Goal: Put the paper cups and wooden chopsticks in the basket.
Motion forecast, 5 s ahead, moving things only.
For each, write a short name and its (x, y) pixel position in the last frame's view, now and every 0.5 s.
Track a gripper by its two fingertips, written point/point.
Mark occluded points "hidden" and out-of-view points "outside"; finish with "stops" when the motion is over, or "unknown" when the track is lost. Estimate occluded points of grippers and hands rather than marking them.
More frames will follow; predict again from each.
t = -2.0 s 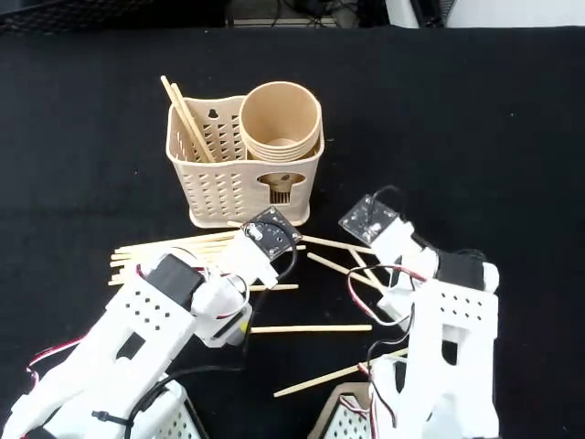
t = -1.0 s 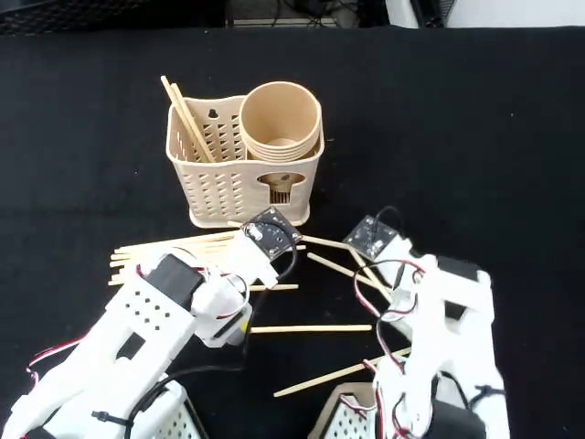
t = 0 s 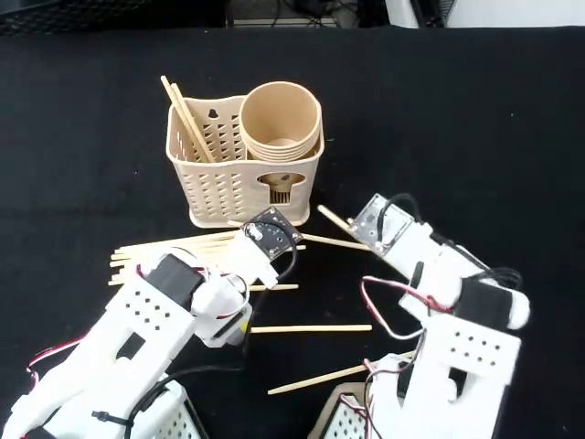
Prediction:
wooden chopstick: (399, 265) (431, 170) (339, 59) (230, 46) (178, 61) (182, 110) (191, 134) stops
wooden chopstick: (417, 283) (443, 196) (341, 73) (233, 57) (181, 68) (188, 114) (198, 137) stops
left gripper: (230, 316)/(244, 328) (199, 300)/(217, 309) (171, 306)/(189, 315) (175, 309)/(194, 316) stops
right gripper: (411, 281)/(419, 273) (433, 195)/(443, 190) (331, 102)/(346, 97) (217, 50)/(233, 44) (171, 65)/(186, 60) (179, 102)/(199, 94) (203, 109)/(230, 99) (348, 211)/(373, 201) (406, 291)/(425, 283) (412, 336)/(428, 327) (406, 354)/(421, 343)

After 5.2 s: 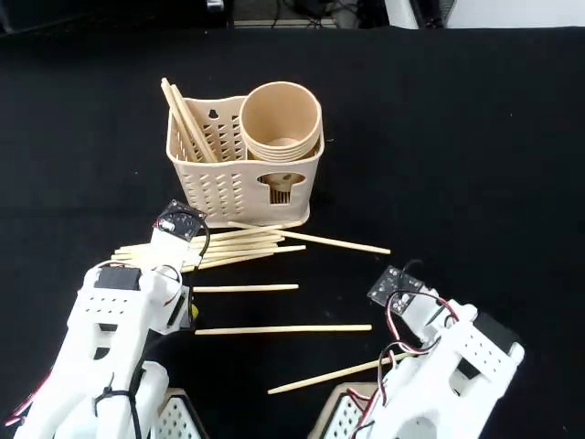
wooden chopstick: (283, 329) (273, 324) (264, 319) (258, 316) (257, 314) (255, 312) stops
wooden chopstick: (353, 370) (333, 362) (314, 354) (304, 348) (300, 344) (297, 341) (299, 343) (299, 345) (300, 344) (308, 347) (301, 342)
left gripper: (177, 310)/(196, 316) (177, 310)/(196, 316) (177, 310)/(196, 316) (183, 311)/(201, 318) (193, 312)/(210, 321) (200, 313)/(217, 323) (201, 312)/(217, 322) stops
right gripper: (402, 356)/(416, 344) (370, 343)/(383, 330) (338, 330)/(350, 316) (324, 325)/(337, 310) (322, 325)/(335, 309) (314, 324)/(329, 307) (301, 328)/(316, 309) (301, 328)/(316, 310) (297, 319)/(313, 301) (299, 315)/(315, 297) (292, 316)/(308, 299)

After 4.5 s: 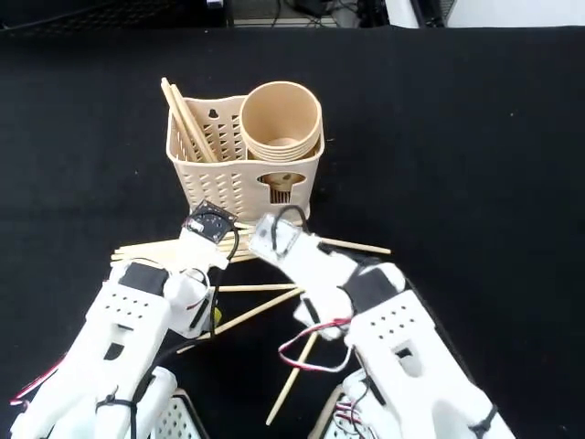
wooden chopstick: (308, 347) (301, 342) (293, 337) (283, 334) (270, 333) (259, 325) (259, 325) (259, 325) (259, 325) (259, 325) (251, 327)
left gripper: (202, 309)/(218, 318) (202, 309)/(218, 318) (202, 309)/(218, 318) (202, 308)/(218, 317) (201, 305)/(218, 313) (206, 302)/(222, 310) (220, 306)/(236, 317) (234, 310)/(250, 323) (249, 292)/(271, 305) (243, 303)/(265, 317) (240, 299)/(266, 316)
right gripper: (299, 315)/(315, 297) (292, 316)/(308, 299) (285, 317)/(301, 300) (274, 319)/(290, 303) (260, 316)/(276, 300) (256, 303)/(272, 289) (300, 293)/(319, 282) (344, 284)/(366, 275) (389, 284)/(411, 286) stops

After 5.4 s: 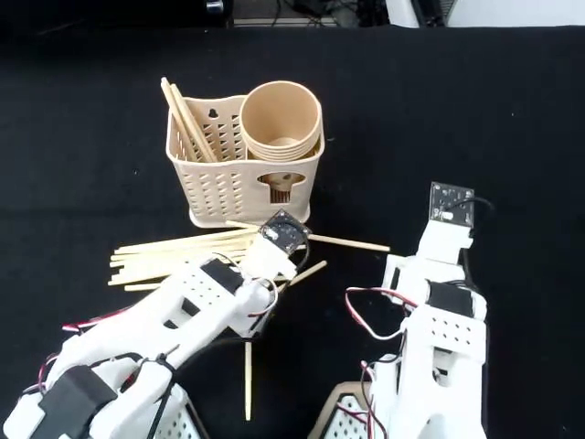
wooden chopstick: (252, 305) (252, 305) (252, 305) (252, 305) (252, 305) (250, 305) (250, 304) (250, 305) (249, 301) (249, 305) (235, 288)
wooden chopstick: (249, 331) (254, 331) (247, 325) (239, 319) (238, 321) (235, 321) (234, 320) (235, 320) (234, 313) (234, 316) (222, 303)
left gripper: (237, 300)/(257, 324) (243, 298)/(260, 322) (242, 300)/(259, 325) (241, 302)/(258, 327) (254, 303)/(273, 327) (247, 294)/(264, 316) (243, 292)/(261, 313) (245, 293)/(262, 315) (250, 294)/(256, 304) (248, 301)/(254, 309) (229, 288)/(236, 295)
right gripper: (389, 284)/(411, 287) (401, 286)/(423, 291) stops

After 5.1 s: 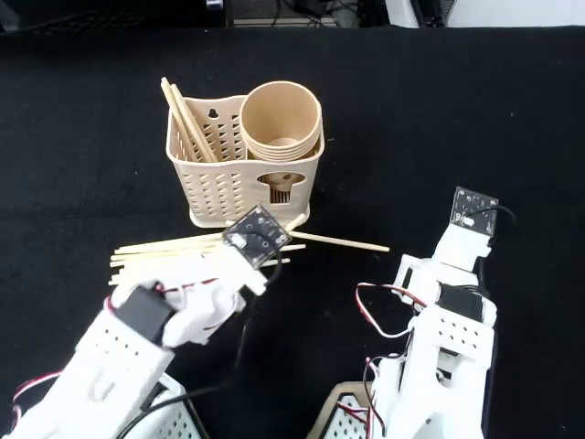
beige plastic basket: (245, 162) (245, 162) (245, 162) (245, 162) (245, 162) (245, 162) (247, 160) (248, 159) (251, 159) (258, 159) (265, 160)
stack of paper cups: (281, 131) (281, 131) (281, 131) (281, 131) (281, 131) (281, 131) (282, 130) (283, 129) (287, 128) (293, 128) (299, 127)
wooden chopstick: (191, 134) (191, 134) (191, 134) (191, 134) (192, 134) (195, 134) (197, 133) (198, 132) (201, 132) (207, 134) (212, 136)
wooden chopstick: (198, 137) (198, 137) (198, 137) (198, 137) (199, 137) (201, 135) (203, 133) (204, 132) (207, 132) (212, 134) (217, 136)
wooden chopstick: (232, 284) (201, 229) (188, 171) (179, 113) (186, 97) (209, 135) (210, 133) (211, 130) (213, 130) (219, 132) (224, 134)
wooden chopstick: (219, 300) (194, 244) (185, 187) (180, 129) (185, 107) (201, 131) (202, 130) (204, 128) (207, 128) (213, 130) (218, 132)
left gripper: (225, 284)/(232, 292) (198, 214)/(209, 219) (185, 159)/(197, 164) (175, 108)/(187, 112) (159, 74)/(174, 77) (140, 81)/(159, 80) (140, 145)/(156, 147) (140, 210)/(153, 214) (135, 247)/(147, 252) (124, 241)/(136, 246) (113, 235)/(125, 240)

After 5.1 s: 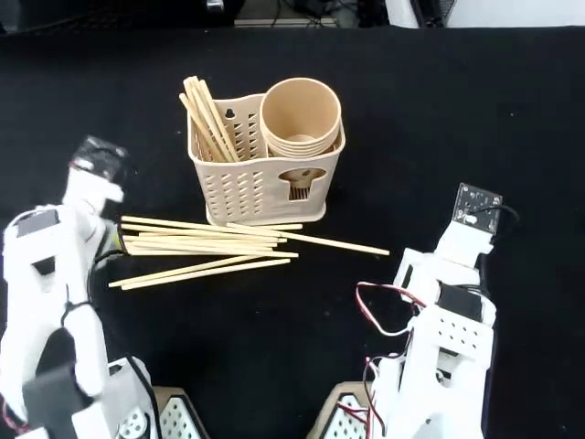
wooden chopstick: (207, 274) (207, 274) (207, 275) (208, 284) (211, 298) (225, 320) (239, 333) stops
bundle of wooden chopsticks: (204, 242) (204, 242) (203, 253) (204, 269) (207, 284) (210, 290) stops
left gripper: (111, 234)/(122, 239) (127, 196)/(139, 197) (144, 222)/(157, 225) (149, 256)/(161, 261) (150, 284)/(162, 290) (166, 298)/(178, 306) (171, 303)/(186, 317) (175, 301)/(196, 323) (173, 298)/(192, 322) (174, 303)/(190, 322) (175, 307)/(188, 323)

